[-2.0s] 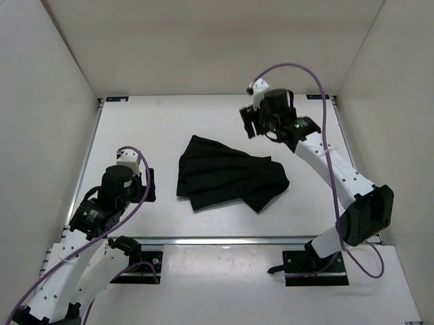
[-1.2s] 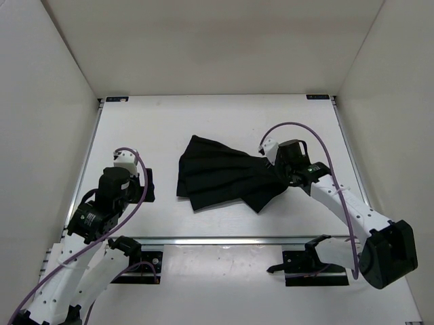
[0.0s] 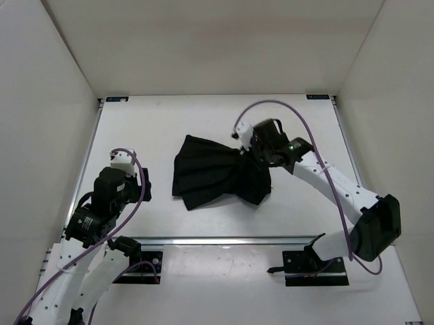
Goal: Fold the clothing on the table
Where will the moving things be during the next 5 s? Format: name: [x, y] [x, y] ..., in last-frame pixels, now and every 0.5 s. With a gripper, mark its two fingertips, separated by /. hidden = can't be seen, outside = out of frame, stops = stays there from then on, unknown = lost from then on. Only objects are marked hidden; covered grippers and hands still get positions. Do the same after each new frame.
black pleated skirt: [218, 173] [215, 155] [243, 160] [244, 160] [244, 161] [244, 164] [227, 162] stops
robot's left gripper: [127, 183]/[150, 184] [125, 182]/[148, 182] [178, 197]/[191, 200] [215, 204]/[225, 200] [252, 203]/[263, 196] [261, 209]/[261, 209] [188, 185]/[197, 181] [177, 208]/[189, 203] [185, 202]/[194, 194] [199, 197]/[199, 197] [195, 195]/[197, 193]
robot's right gripper: [251, 161]/[251, 161] [256, 105]/[256, 105] [279, 173]/[279, 173] [277, 170]/[277, 170] [280, 170]/[280, 170] [282, 168]/[282, 168] [269, 192]/[269, 192] [269, 197]/[274, 198] [270, 198]/[276, 200] [271, 200]/[280, 202] [270, 198]/[270, 198]

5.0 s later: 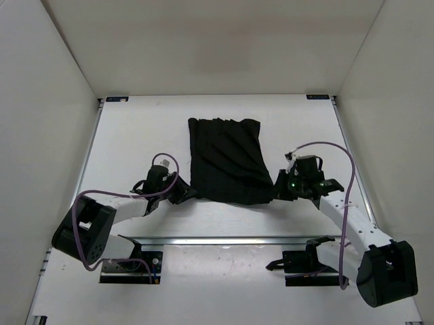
black pleated skirt: [227, 163] [223, 151] [227, 148] [227, 142] [226, 141] [226, 141] [225, 141] [228, 144] [225, 149] [219, 123] [216, 99]
robot's left gripper: [193, 195]/[197, 191] [181, 200]/[186, 191] [188, 198]/[190, 189] [187, 199]/[191, 190] [188, 191]/[192, 184] [187, 198]/[192, 192] [189, 194]/[189, 194] [170, 167]/[170, 167] [139, 102]/[139, 102] [159, 93]/[159, 93] [157, 118]/[157, 118]
robot's right gripper: [268, 195]/[268, 195] [230, 126]/[230, 126] [217, 123]/[217, 123] [216, 111]/[216, 111] [214, 111]/[214, 111] [215, 111]/[215, 111] [215, 112]/[215, 112] [247, 124]/[247, 124] [281, 106]/[281, 106] [258, 86]/[258, 86] [264, 108]/[264, 108]

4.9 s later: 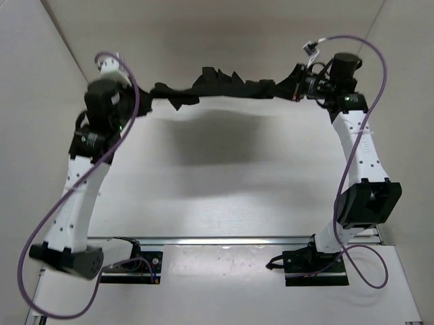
black pleated skirt: [214, 87] [222, 145] [224, 163] [226, 167] [226, 167] [226, 167] [226, 167] [228, 170] [228, 180] [229, 169] [229, 159]
robot's left gripper: [150, 96]/[150, 96] [174, 186]/[174, 186] [174, 208]/[182, 205] [174, 215]/[180, 210] [174, 210]/[180, 203] [174, 211]/[180, 205] [180, 208]/[180, 208] [175, 203]/[175, 203] [171, 203]/[172, 203] [175, 176]/[175, 176] [179, 144]/[185, 140]
robot's right gripper: [268, 92]/[268, 92] [261, 180]/[261, 180] [265, 204]/[265, 204] [264, 204]/[264, 204] [263, 205]/[263, 205] [263, 205]/[263, 205] [263, 205]/[263, 205] [269, 205]/[269, 205] [275, 212]/[275, 212] [279, 184]/[279, 184] [272, 140]/[274, 143]

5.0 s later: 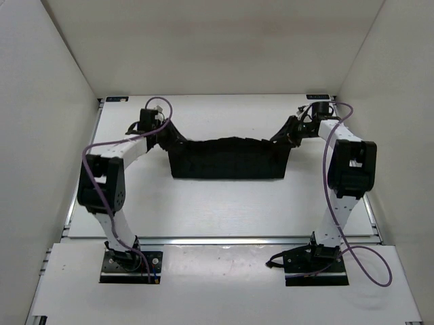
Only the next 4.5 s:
black pleated skirt: [229, 159] [229, 156] [229, 156] [230, 157] [234, 158] [246, 160] [239, 161] [232, 165] [230, 161] [229, 161]
robot's left gripper: [179, 144]/[185, 139] [163, 156]/[172, 148] [170, 178]/[179, 169] [178, 173]/[178, 173] [180, 173]/[180, 173] [215, 181]/[215, 181] [213, 178]/[213, 178] [210, 180]/[211, 180] [197, 177]/[206, 169] [172, 181]/[187, 172]
robot's right gripper: [272, 140]/[274, 143] [282, 139]/[290, 145] [276, 176]/[285, 183] [276, 175]/[285, 182] [276, 176]/[276, 176] [299, 155]/[299, 155] [218, 169]/[218, 169] [215, 179]/[217, 178] [236, 138]/[243, 135] [261, 151]/[269, 150]

